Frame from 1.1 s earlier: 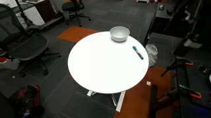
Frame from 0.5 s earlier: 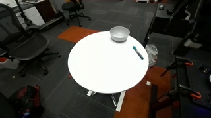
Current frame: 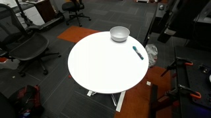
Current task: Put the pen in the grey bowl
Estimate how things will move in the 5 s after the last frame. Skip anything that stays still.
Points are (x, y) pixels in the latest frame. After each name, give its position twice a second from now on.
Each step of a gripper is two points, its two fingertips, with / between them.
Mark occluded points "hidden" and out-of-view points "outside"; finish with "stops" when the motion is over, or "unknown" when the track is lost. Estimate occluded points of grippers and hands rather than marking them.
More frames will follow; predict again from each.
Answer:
gripper: (160, 26)/(161, 40) (160, 22)/(152, 31) (161, 21)/(150, 27) (162, 27)/(149, 31) (159, 33)/(146, 37) (156, 37)/(143, 39) (152, 39)/(140, 41) (148, 42)/(137, 44) (146, 45)/(135, 47) (144, 47)/(134, 49) (144, 48)/(134, 51)

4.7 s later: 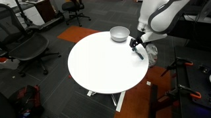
teal marker pen: (138, 53) (138, 53) (138, 53) (138, 53) (137, 51) (137, 43) (135, 34) (131, 26) (127, 22) (123, 25) (121, 25)
gripper: (144, 47)/(134, 50) (144, 49)/(134, 52) (142, 51)/(135, 53) (138, 52)/(136, 52) (137, 50)/(135, 51) (137, 42)/(135, 42) (134, 29)/(132, 29) (131, 20)/(129, 20) (127, 20)/(125, 21) (123, 23)/(121, 23) (121, 24)/(119, 24)

